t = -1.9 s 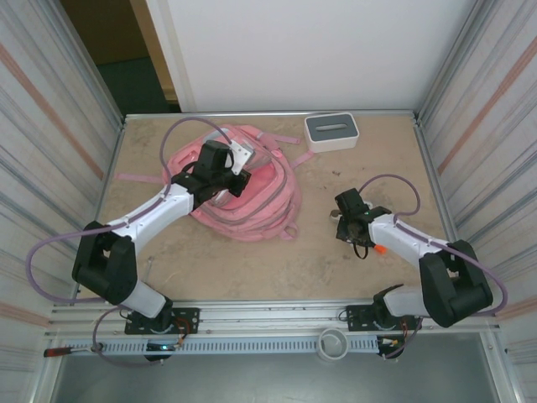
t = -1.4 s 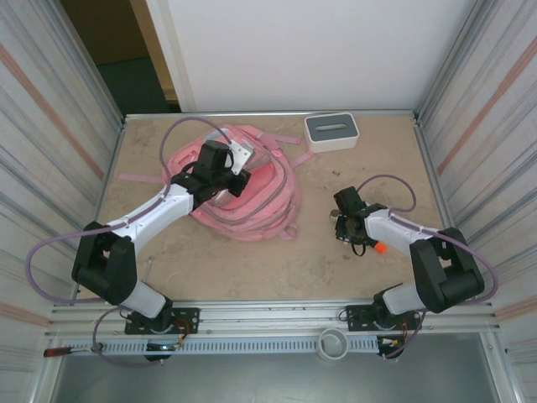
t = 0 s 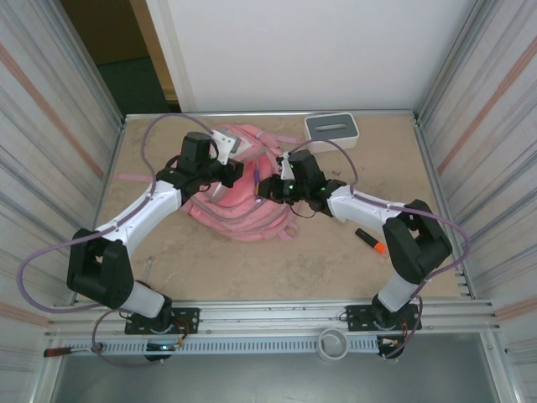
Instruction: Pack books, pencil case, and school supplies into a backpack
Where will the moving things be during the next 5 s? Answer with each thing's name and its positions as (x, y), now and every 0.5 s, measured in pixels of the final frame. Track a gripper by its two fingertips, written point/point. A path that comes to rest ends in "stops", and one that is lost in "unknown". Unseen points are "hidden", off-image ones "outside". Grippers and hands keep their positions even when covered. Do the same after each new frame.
purple pen: (257, 181) (245, 177) (229, 176) (227, 176) (227, 176) (227, 176) (227, 176) (227, 176) hidden hidden hidden
small white stapler: (338, 216) (338, 216) (338, 216) (338, 216) (338, 216) (339, 211) (291, 193) (242, 175) (236, 175) stops
robot's left gripper: (244, 164)/(245, 165) (244, 160)/(245, 161) (241, 157)/(242, 157) stops
robot's right gripper: (255, 187)/(257, 188) (243, 178)/(245, 180) (246, 181)/(254, 185) (315, 198)/(345, 199) (332, 214)/(360, 210) (339, 208)/(350, 208) (302, 182)/(308, 184) (237, 162)/(246, 167) (259, 167)/(273, 173) (349, 204)/(377, 216) (352, 220)/(377, 233)

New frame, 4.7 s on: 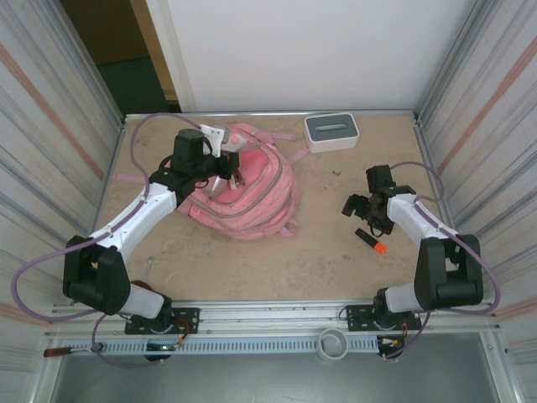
black and orange highlighter: (371, 241) (367, 243) (357, 245) (330, 228) (264, 174) (245, 171) (243, 172) (243, 172) hidden hidden hidden
robot's left gripper: (239, 154)/(241, 155) (239, 155)/(241, 155) (240, 156)/(241, 157) (239, 156)/(241, 157) (239, 157)/(240, 157) (239, 157)/(240, 157) (237, 156)/(238, 156) (246, 161)/(252, 163) (208, 153)/(227, 156) (216, 183)/(231, 182) (248, 203)/(262, 205)
robot's right gripper: (351, 209)/(378, 222) (351, 225)/(374, 237) (350, 239)/(363, 244) (332, 223)/(338, 225) (255, 162)/(261, 165) (249, 168)/(257, 171) (240, 169)/(242, 170) (276, 169)/(286, 173) (271, 179)/(291, 182) (283, 184)/(294, 186) (296, 165)/(308, 167)

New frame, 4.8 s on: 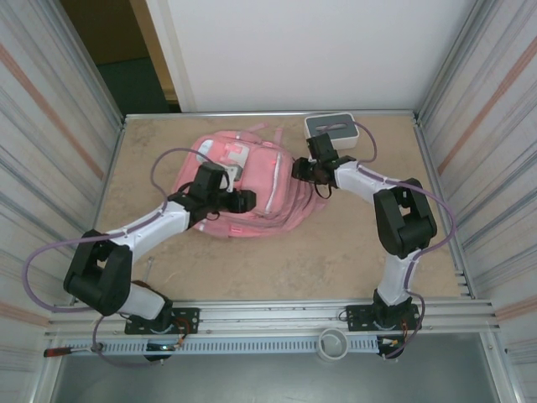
robot's left gripper: (243, 197)/(257, 198) (248, 202)/(260, 204) (248, 204)/(254, 204) (249, 205)/(250, 205) (249, 205)/(249, 205) (249, 205)/(249, 205) (249, 205)/(249, 205) (248, 205)/(248, 205) (242, 205)/(243, 205) (232, 200)/(245, 203) (252, 201)/(265, 218)
robot's right gripper: (295, 167)/(305, 170) (301, 175)/(319, 177) (270, 214)/(293, 212) (259, 222)/(282, 223) (252, 218)/(275, 219) (262, 217)/(278, 219) (261, 219)/(269, 219) (265, 220)/(266, 221) (280, 219)/(281, 219) (282, 216)/(283, 216) (280, 213)/(280, 213)

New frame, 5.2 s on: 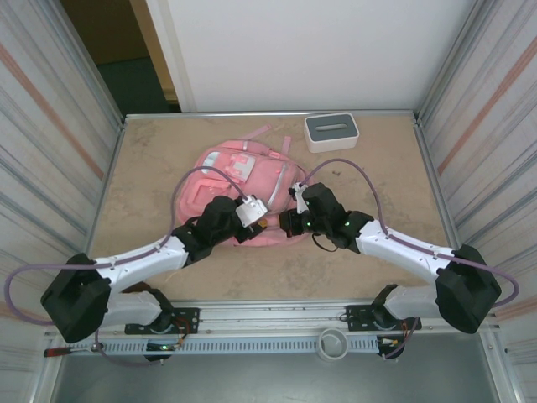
pink backpack: (244, 193) (245, 194) (244, 196) (242, 196) (241, 196) (242, 197) (244, 199) (244, 199) (243, 200) (225, 200) (221, 200)
robot's left gripper: (255, 203)/(266, 219) (265, 207)/(266, 211) (254, 207)/(254, 208) (251, 200)/(262, 217) (274, 204)/(280, 218) (275, 211)/(276, 214) (267, 216)/(268, 219) (267, 217)/(268, 220) (266, 218)/(267, 221) (246, 211)/(249, 215) (247, 215)/(249, 217)
robot's right gripper: (278, 216)/(279, 215) (288, 210)/(289, 210) (294, 198)/(294, 198) (294, 203)/(294, 203) (289, 205)/(289, 205) (294, 204)/(294, 204) (295, 197)/(295, 197) (289, 199)/(291, 199) (290, 200)/(290, 200) (289, 199)/(289, 199) (285, 182)/(301, 181)

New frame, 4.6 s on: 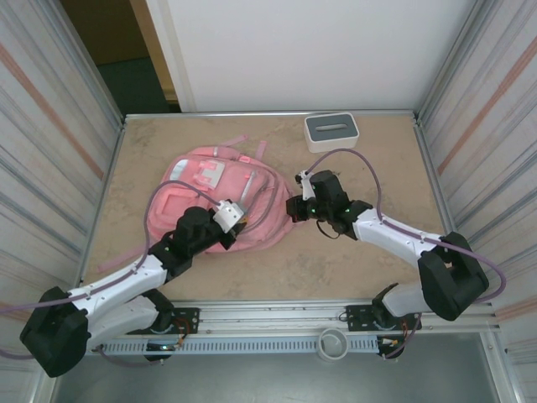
pink backpack: (221, 200) (221, 200) (224, 199) (239, 197) (250, 196) (250, 196) (249, 197) (249, 197) stops
robot's left gripper: (245, 213)/(247, 215) (247, 215)/(249, 218) (252, 215)/(254, 217) (245, 210)/(257, 223) (254, 207)/(266, 228) (265, 215)/(270, 226) (264, 213)/(265, 215) (264, 214)/(265, 215) (264, 214)/(265, 216) (259, 211)/(260, 213) (261, 210)/(267, 226)
robot's right gripper: (286, 201)/(287, 201) (287, 177)/(303, 178) (290, 193)/(290, 193) (294, 220)/(294, 220) (297, 217)/(312, 216) (309, 211)/(325, 210) (287, 221)/(301, 213) (280, 219)/(289, 211) (279, 214)/(280, 213) (293, 208)/(293, 208) (285, 216)/(285, 216)

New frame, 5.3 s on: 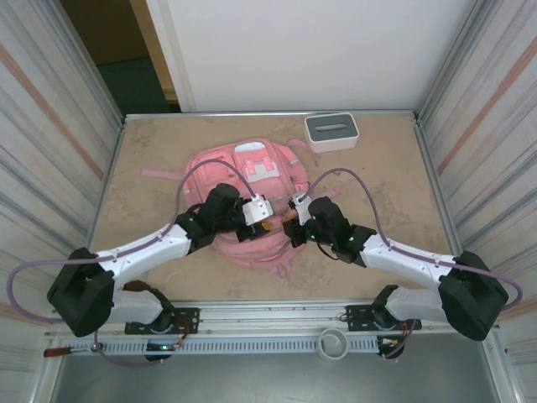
robot's left gripper: (266, 209)/(272, 224) (268, 214)/(268, 215) (270, 217)/(270, 218) (278, 211)/(279, 225) (227, 165)/(247, 185) (152, 183)/(181, 184) (159, 187)/(186, 188) (169, 192)/(195, 194) stops
robot's right gripper: (282, 219)/(282, 219) (296, 211)/(296, 211) (301, 201)/(301, 201) (316, 197)/(334, 197) (355, 179)/(388, 185) (384, 197)/(415, 208) (374, 199)/(404, 207) (374, 191)/(403, 199) (362, 185)/(390, 190) stops

